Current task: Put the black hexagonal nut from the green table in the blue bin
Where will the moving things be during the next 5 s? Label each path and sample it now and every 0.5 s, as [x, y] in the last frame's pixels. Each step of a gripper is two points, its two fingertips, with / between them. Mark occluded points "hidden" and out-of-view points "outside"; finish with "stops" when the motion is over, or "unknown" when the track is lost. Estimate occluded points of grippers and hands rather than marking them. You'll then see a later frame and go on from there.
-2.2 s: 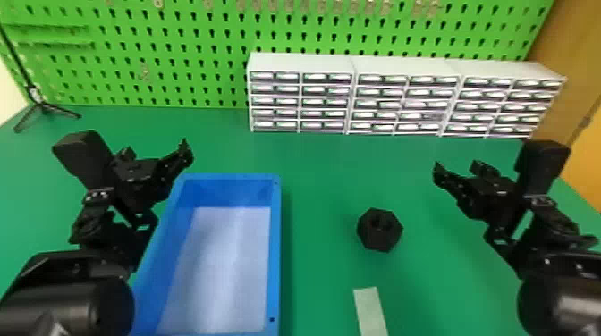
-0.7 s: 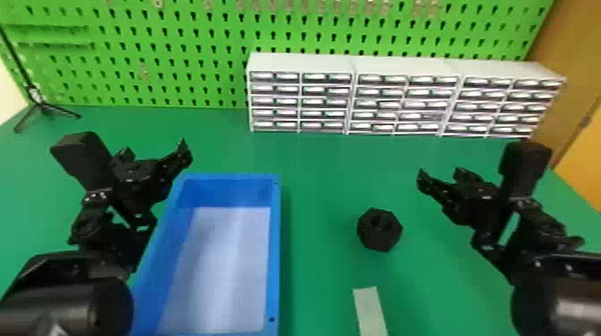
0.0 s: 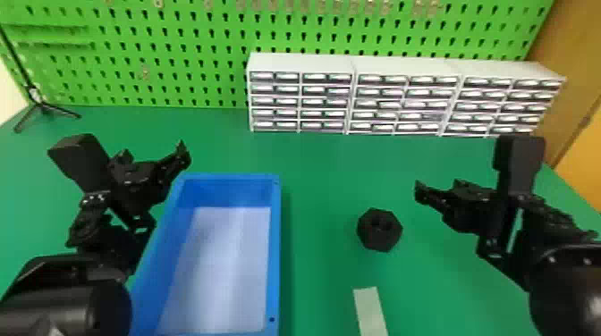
robot's right gripper: [417, 184]/[451, 183] [424, 201]/[460, 200] [435, 219]/[474, 219] [430, 220]/[468, 219] [430, 221]/[467, 219] [431, 222]/[468, 221] [426, 219]/[462, 219] [412, 212]/[446, 211] [397, 209]/[428, 206] [375, 209]/[403, 204] [363, 216]/[390, 211]

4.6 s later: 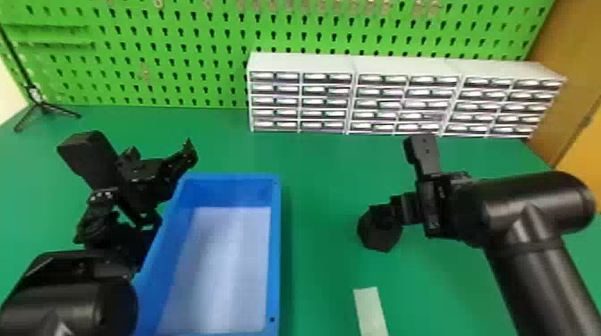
black hexagonal nut: [379, 230] [379, 230] [379, 230] [379, 230] [380, 230] [381, 229] [382, 229] [392, 214] [403, 198] [424, 161] [427, 111]
robot's right gripper: [371, 211]/[400, 206] [361, 217]/[388, 211] [355, 222]/[380, 214] [354, 224]/[379, 216] [353, 229]/[378, 220] [355, 235]/[380, 227] [361, 233]/[371, 229] [359, 233]/[370, 229] [373, 210]/[383, 206] [400, 161]/[411, 158] [415, 102]/[428, 100]

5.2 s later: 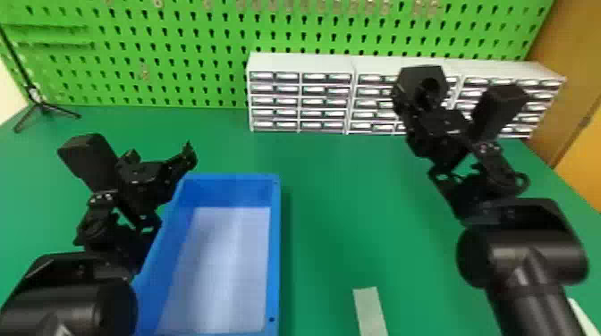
black hexagonal nut: [422, 91] [337, 93] [271, 118] [237, 141] [224, 153] [213, 167] [206, 217] [216, 305] [212, 309] stops
robot's left gripper: [134, 151]/[186, 143] [135, 153]/[186, 146] [133, 153]/[185, 145] [120, 153]/[173, 144] [117, 154]/[169, 144] [117, 152]/[169, 143] [117, 151]/[170, 142] [117, 151]/[170, 142] [117, 154]/[169, 145] stops
robot's right gripper: [396, 85]/[409, 84] [313, 88]/[325, 85] [245, 119]/[257, 114] [213, 147]/[225, 141] [199, 159]/[211, 152] [190, 167]/[202, 160] [183, 178]/[213, 160] [185, 178]/[214, 160] [219, 166]/[246, 152] [279, 154]/[308, 143] [343, 154]/[372, 148]

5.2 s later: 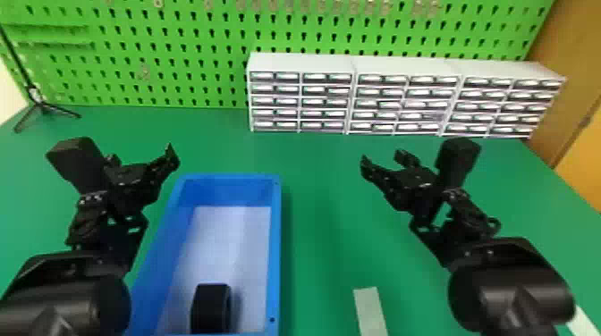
robot's right gripper: [363, 155]/[393, 151] [406, 162]/[439, 160] [436, 165]/[473, 166] [442, 163]/[480, 165] [439, 164]/[476, 166] [439, 160]/[477, 161] [434, 146]/[471, 146] [423, 146]/[460, 146] [420, 149]/[456, 150] [416, 146]/[452, 146] [416, 147]/[451, 146]

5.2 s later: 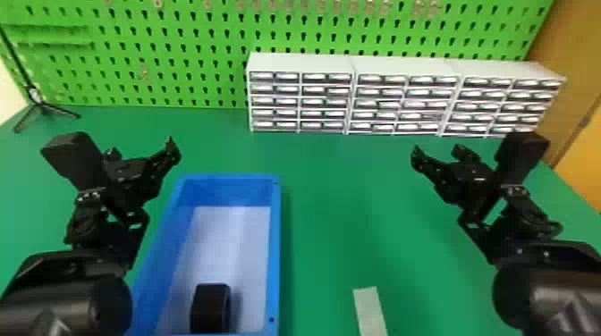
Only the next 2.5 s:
robot's left gripper: [114, 149]/[168, 139] [113, 150]/[166, 140] [108, 146]/[162, 136] [112, 147]/[166, 138] [107, 147]/[162, 137] [101, 139]/[156, 129]
robot's right gripper: [415, 146]/[451, 146] [414, 146]/[450, 145] [412, 141]/[448, 140] [413, 144]/[449, 143] [408, 148]/[443, 146] [403, 145]/[439, 143]

